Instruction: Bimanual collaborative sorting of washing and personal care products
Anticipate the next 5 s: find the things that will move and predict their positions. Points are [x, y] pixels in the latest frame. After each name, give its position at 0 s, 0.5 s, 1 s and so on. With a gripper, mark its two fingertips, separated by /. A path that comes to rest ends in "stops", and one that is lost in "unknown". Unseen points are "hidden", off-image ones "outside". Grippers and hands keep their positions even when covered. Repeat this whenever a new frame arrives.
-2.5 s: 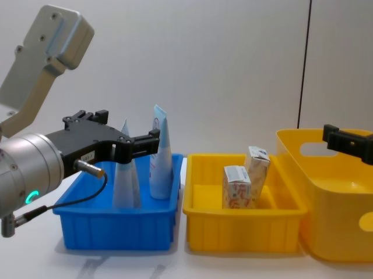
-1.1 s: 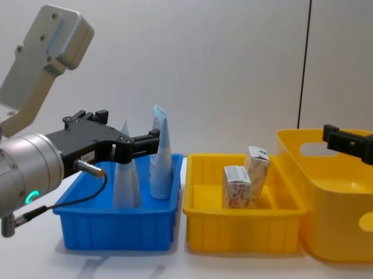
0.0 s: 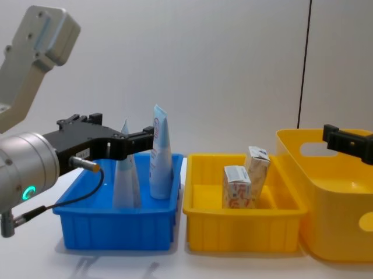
light blue and white facial cleanser tube: [126, 171] [126, 171] [126, 171] [126, 171] [124, 170] [120, 167] [119, 158] [118, 149] [134, 115] [161, 90] [190, 90]
left gripper: [97, 119]/[151, 137] [83, 136]/[137, 146] [84, 157]/[134, 165] [90, 168]/[136, 175] [93, 171]/[136, 176] [103, 175]/[137, 178] [105, 167]/[136, 169] [107, 158]/[134, 159] [127, 126]/[153, 127] [161, 104]/[183, 103] [191, 105]/[214, 103]

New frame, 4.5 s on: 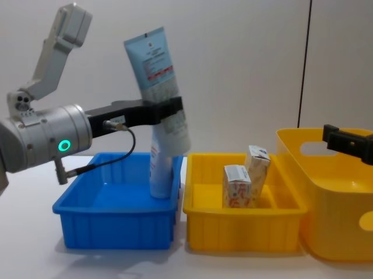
light blue and white facial cleanser tube: [159, 91] [189, 89] [215, 96] [242, 103] [247, 105] stops
left gripper: [158, 105]/[181, 104] [189, 105]/[212, 102] [216, 111]/[239, 109] [243, 117]/[266, 115] [249, 120]/[272, 117] [249, 120]/[272, 118] stops
right gripper: [326, 134]/[372, 122] [320, 136]/[368, 123] [311, 138]/[360, 125] [302, 140]/[352, 126] [281, 160]/[329, 139] [257, 164]/[302, 138] [237, 164]/[281, 137] [233, 164]/[276, 137] [229, 160]/[269, 135] [233, 153]/[259, 140] [235, 151]/[257, 140]

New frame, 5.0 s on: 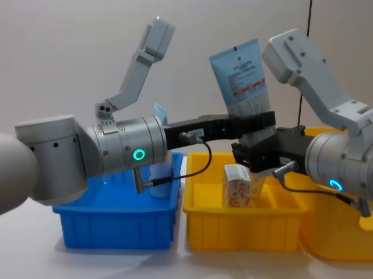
light blue and white facial cleanser tube: [247, 107] [249, 110] [286, 100] [344, 74] [369, 83] [370, 99] [368, 114] [364, 130] [352, 157] [349, 165] [349, 166]
left gripper: [249, 120]/[274, 118] [247, 117]/[282, 119] [247, 117]/[282, 119] [247, 117]/[282, 119] [247, 117]/[282, 119] [247, 117]/[282, 119] [247, 117]/[282, 119] [247, 117]/[282, 119] [247, 117]/[282, 119] [247, 117]/[282, 119] [241, 120]/[277, 122]
right gripper: [234, 151]/[256, 140] [238, 150]/[259, 139] [277, 137]/[297, 128] [328, 110]/[350, 104] [355, 116]/[371, 112] [356, 127]/[372, 124] [352, 136]/[372, 132] [344, 141]/[365, 137] [334, 142]/[371, 138] [331, 134]/[372, 130] [328, 111]/[372, 109]

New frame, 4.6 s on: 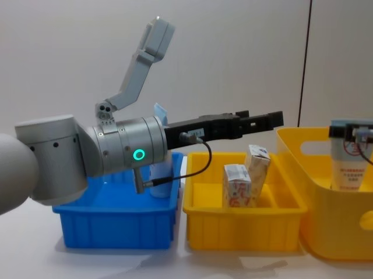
left gripper: [247, 117]/[282, 119] [239, 120]/[275, 123] [232, 124]/[269, 128] [210, 133]/[248, 141] [180, 134]/[222, 147] [150, 134]/[196, 151] [121, 125]/[171, 146] [103, 116]/[156, 140] stops
right gripper: [331, 131]/[372, 128] [327, 106]/[372, 104] [323, 81]/[372, 81] [329, 88]/[372, 85] [327, 113]/[372, 105] [326, 133]/[372, 121] [326, 134]/[372, 122] [323, 135]/[370, 123] [304, 141]/[356, 128] [267, 157]/[320, 143] [240, 171]/[292, 157]

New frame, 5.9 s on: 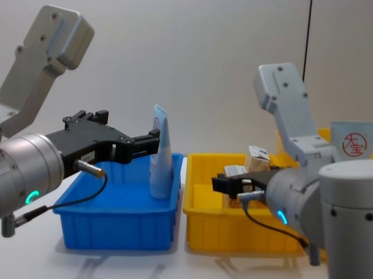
white carton with red pattern: [236, 194] [236, 194] [238, 194] [238, 189] [236, 177] [237, 126] [274, 63] [334, 57] [364, 71] [370, 99] [369, 138]
right gripper: [214, 184]/[263, 171] [212, 189]/[257, 181] [218, 191]/[253, 185] [221, 186]/[252, 183] [223, 172]/[251, 169] [231, 114]/[257, 112] [273, 47]/[299, 46] [333, 41]/[361, 41] [364, 54]/[372, 54] [369, 84]/[372, 84] [368, 123]/[372, 123]

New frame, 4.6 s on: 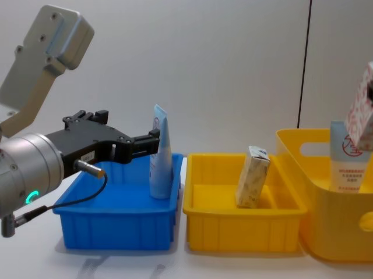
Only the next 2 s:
white carton with red pattern: [371, 105] [370, 142] [372, 166] [371, 208] [371, 208]
right gripper: [369, 91]/[372, 91] [367, 126]/[372, 125] [363, 139]/[372, 137] [353, 139]/[372, 135] [351, 112]/[372, 109]

